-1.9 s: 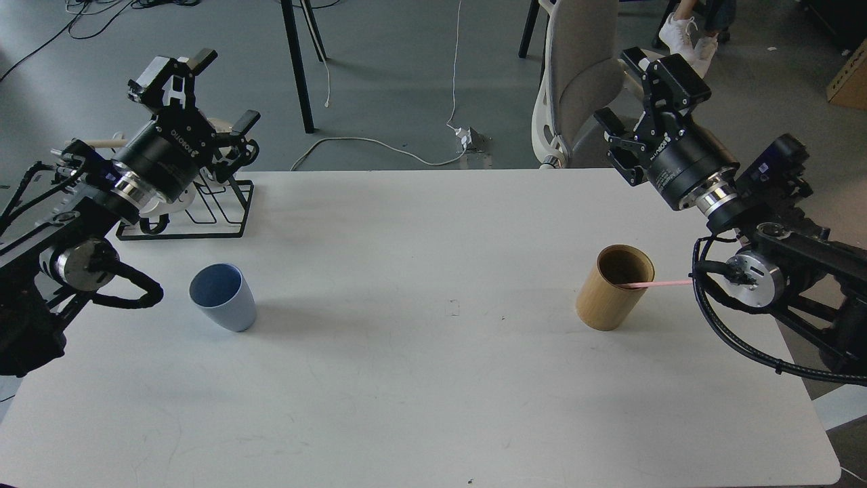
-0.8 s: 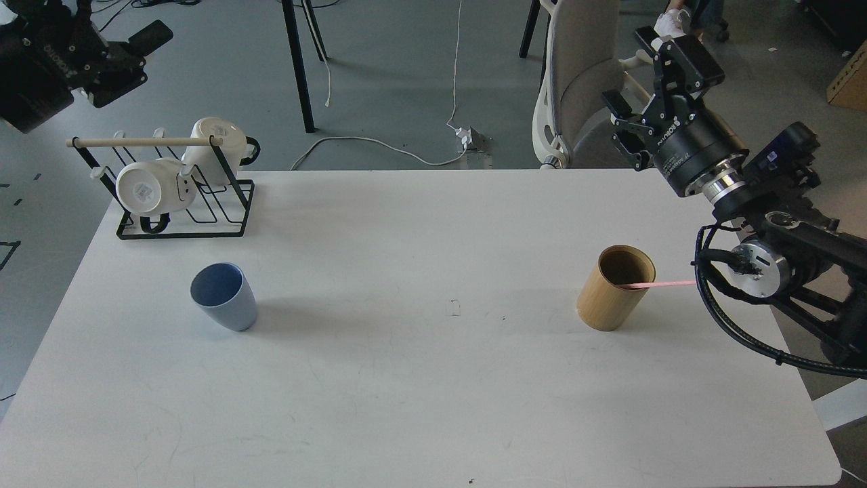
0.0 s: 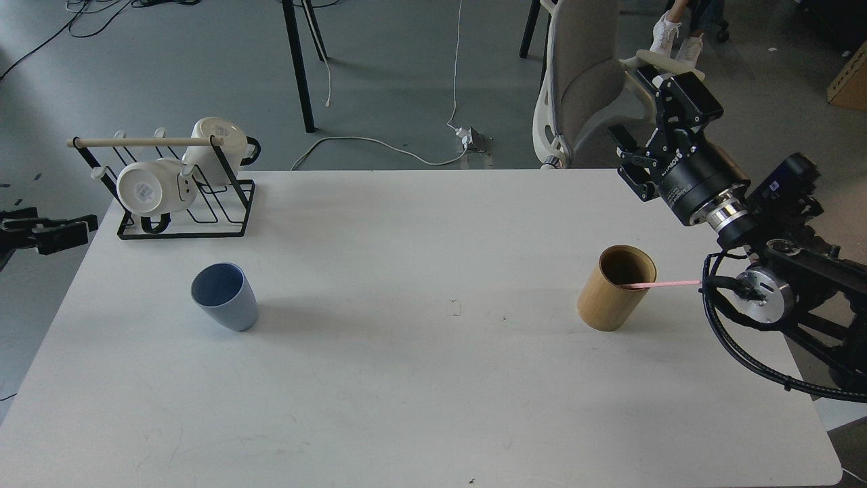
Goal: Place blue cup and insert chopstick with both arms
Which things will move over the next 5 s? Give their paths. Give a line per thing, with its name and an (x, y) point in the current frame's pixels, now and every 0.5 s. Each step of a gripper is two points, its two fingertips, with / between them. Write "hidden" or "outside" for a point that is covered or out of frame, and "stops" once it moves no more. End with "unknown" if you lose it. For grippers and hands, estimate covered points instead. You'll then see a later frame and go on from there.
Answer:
blue cup: (224, 297) (224, 297) (233, 300) (242, 304) (245, 305) (245, 305) (255, 294) (321, 265) (433, 272) (463, 279) (459, 281)
robot's left gripper: (84, 221)/(26, 215) (175, 258)/(129, 252) (197, 284)/(156, 279) (181, 262)/(139, 257) (233, 277)/(197, 270) (231, 285)/(207, 281) (222, 276)/(222, 276) (269, 207)/(269, 207) (442, 227)/(442, 227) (449, 252)/(449, 252) (442, 254)/(434, 244)
robot's right gripper: (636, 65)/(609, 120) (646, 84)/(621, 136) (646, 85)/(621, 137) (646, 97)/(622, 149) (646, 102)/(622, 153) (655, 108)/(631, 158) (656, 114)/(633, 164) (662, 112)/(638, 162) (737, 72)/(704, 124) (742, 76)/(710, 127) (740, 82)/(707, 133)

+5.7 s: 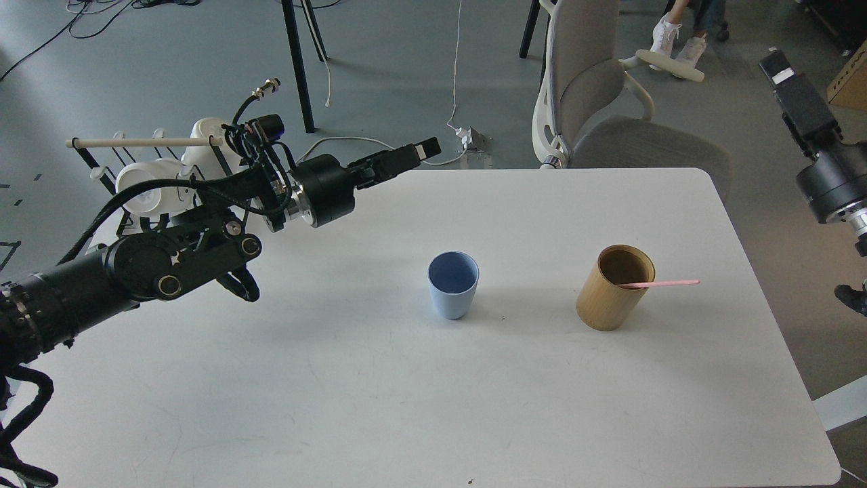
pink chopstick: (646, 285) (646, 285) (646, 285) (647, 284) (649, 281) (650, 279) (654, 267) (673, 195) (615, 178) (500, 226) (479, 261)
robot's left gripper: (431, 150)/(405, 159) (416, 100)/(411, 136) (412, 112)/(408, 149) (409, 117)/(404, 154) (404, 126)/(400, 163) (398, 131)/(394, 168) (396, 136)/(391, 173) (394, 139)/(390, 175) (383, 146)/(380, 183) stops
robot's right gripper: (763, 53)/(775, 84) (694, 200)/(728, 195) (684, 255)/(716, 246) (673, 277)/(700, 269) (668, 268)/(681, 265) (666, 254)/(668, 254) (669, 236)/(669, 236) (721, 141)/(721, 141) (595, 134)/(595, 134) (515, 185)/(515, 185) (468, 222)/(488, 210)

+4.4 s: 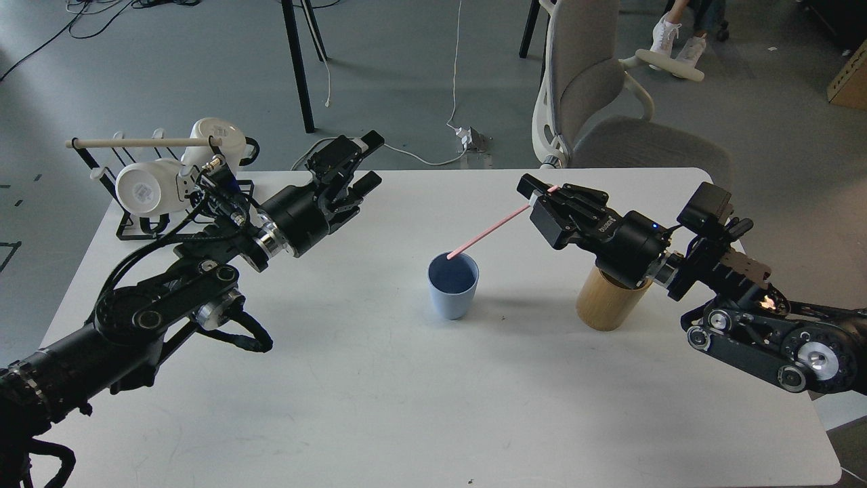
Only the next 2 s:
pink chopstick: (503, 222) (480, 259) (478, 279) stops
robot's left gripper: (379, 144)/(376, 181) (380, 144)/(377, 181) (376, 141)/(375, 179) (311, 51)/(341, 103) (236, 21)/(284, 75)
robot's right gripper: (517, 178)/(517, 178) (473, 222)/(490, 210) (473, 177)/(498, 171) (628, 25)/(612, 76) (640, 3)/(586, 64)

